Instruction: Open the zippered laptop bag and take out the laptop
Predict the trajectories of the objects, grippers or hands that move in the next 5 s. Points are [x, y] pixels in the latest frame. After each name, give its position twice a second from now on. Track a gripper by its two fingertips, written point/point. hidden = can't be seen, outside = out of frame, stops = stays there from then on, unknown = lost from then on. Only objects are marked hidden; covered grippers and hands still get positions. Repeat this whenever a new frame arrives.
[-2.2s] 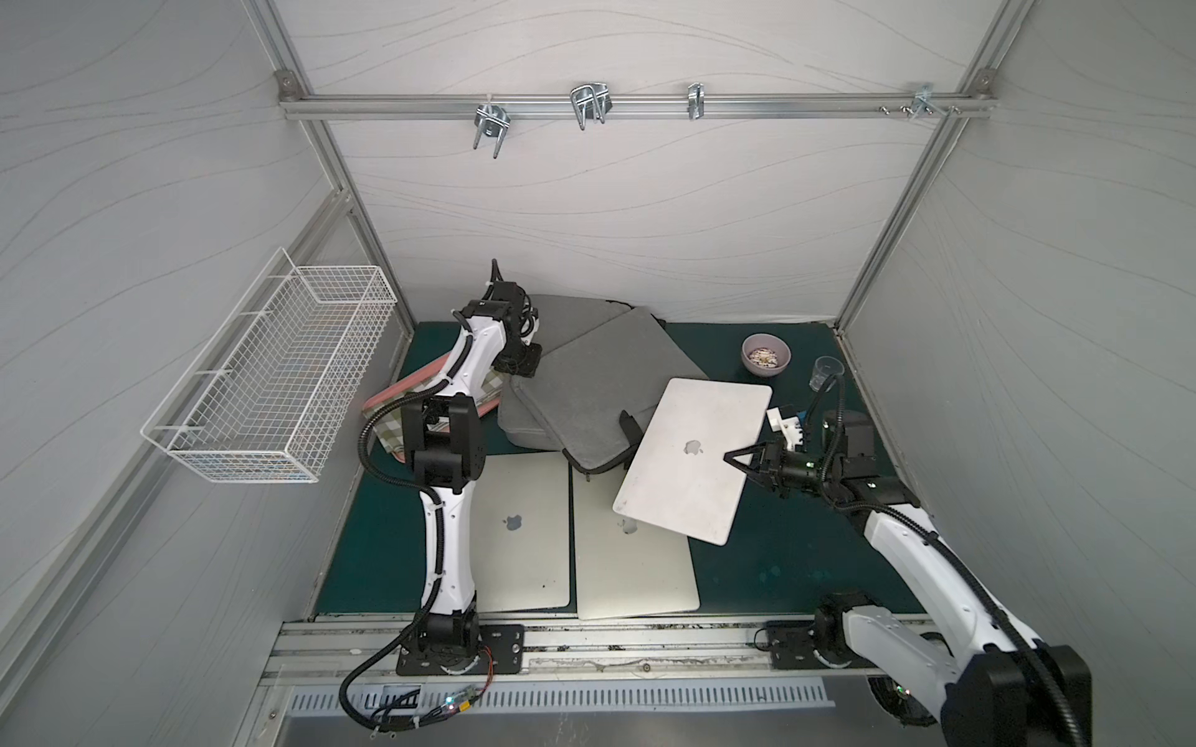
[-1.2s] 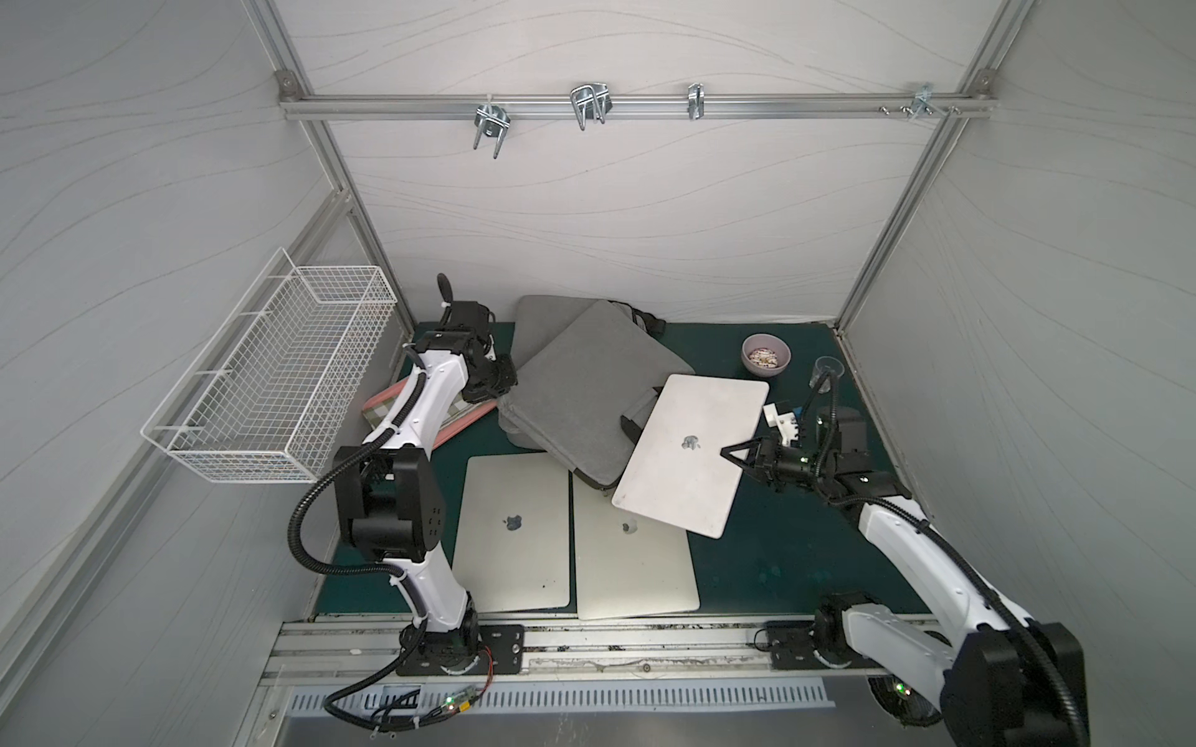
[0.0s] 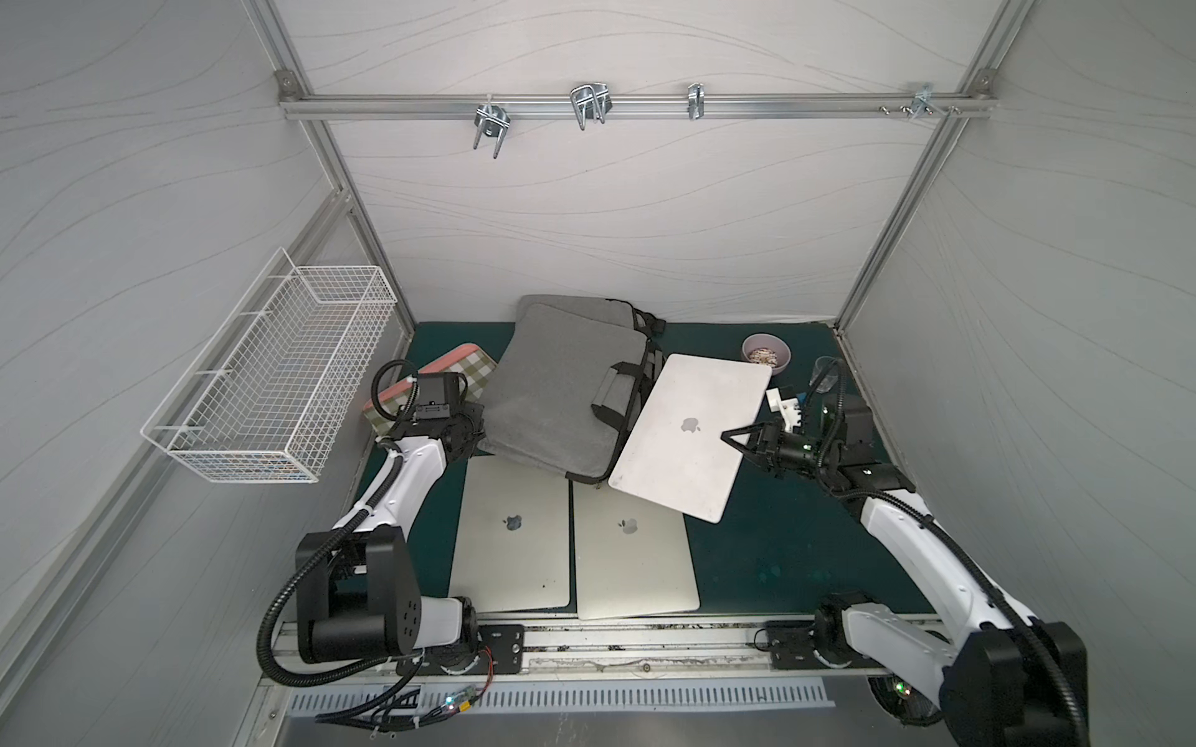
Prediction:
silver laptop: [691, 431] [703, 430] [710, 424] [712, 422] [713, 422] [714, 422] [709, 428] [698, 425] [671, 417] [662, 397] [662, 394]
gray zippered laptop bag: [562, 390] [566, 390] [566, 390] [566, 390] [570, 379] [576, 364] stops
robot's left gripper: [475, 424]/[475, 424] [469, 438]/[481, 408] [520, 485]/[539, 454] [573, 488]/[585, 460] [596, 461]/[596, 461] [614, 422]/[614, 421] [616, 425]/[618, 395] [588, 411]/[608, 390] [617, 401]/[630, 389] [624, 384]/[626, 377] [626, 383]/[626, 379]
robot's right gripper: [722, 436]/[723, 439] [733, 434]/[735, 437] [741, 429]/[742, 432] [743, 428]/[745, 431] [744, 428]/[745, 431] [744, 428]/[745, 431] [742, 434]/[744, 437] [736, 430]/[737, 432] [707, 419]/[707, 421] [702, 399]/[701, 401] [699, 393]/[699, 396]

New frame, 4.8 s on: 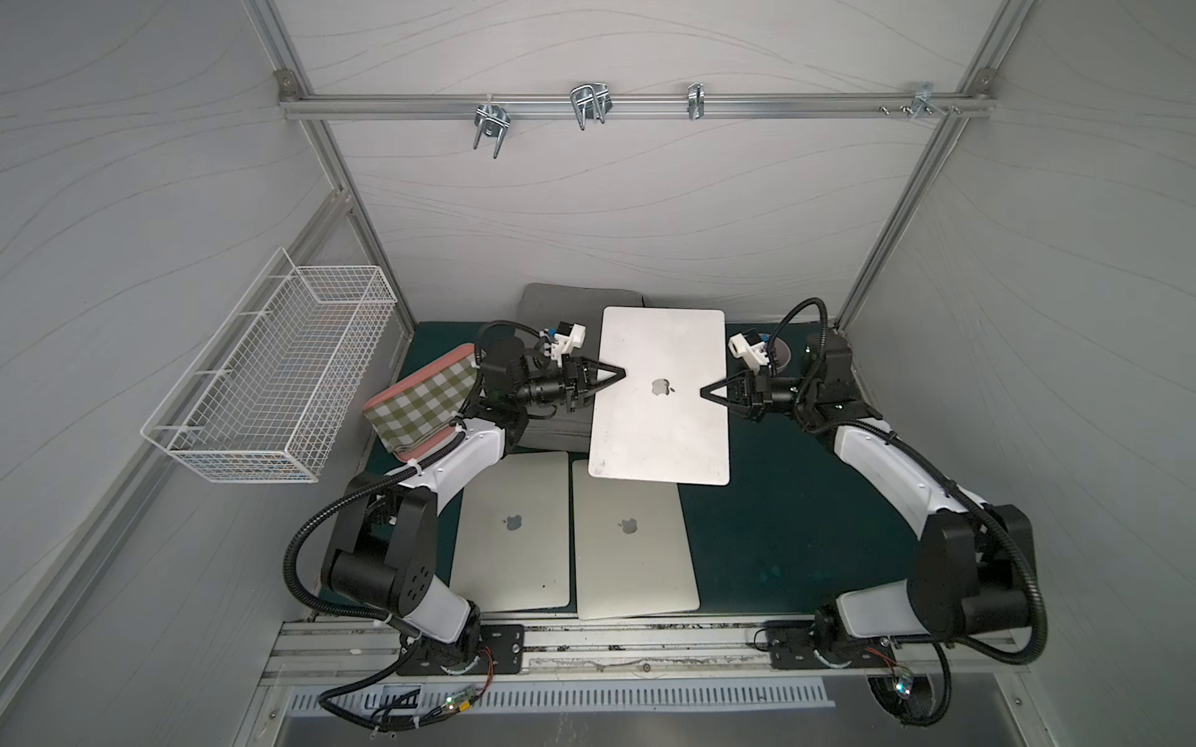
silver laptop: [662, 392] [662, 396] [663, 399] [684, 428] [719, 477] [743, 503] [761, 508] [762, 514] stops
robot's left gripper: [626, 381]/[626, 375] [626, 386]/[626, 384] [628, 388]/[628, 386] [633, 415]/[634, 412] [689, 468]/[691, 466] [716, 483]/[718, 481] [733, 499]/[735, 498] [730, 506]/[733, 504] [715, 512]/[727, 500] [694, 506]/[710, 492] [627, 475]/[658, 472]
robot's right gripper: [700, 394]/[700, 396] [698, 396]/[697, 398] [698, 393]/[698, 402] [739, 390]/[752, 405] [752, 408]/[774, 418] [755, 431]/[784, 444] [759, 440]/[793, 454] [754, 448]/[788, 461] [752, 449]/[786, 462] [749, 451]/[783, 464] [757, 444]/[794, 456]

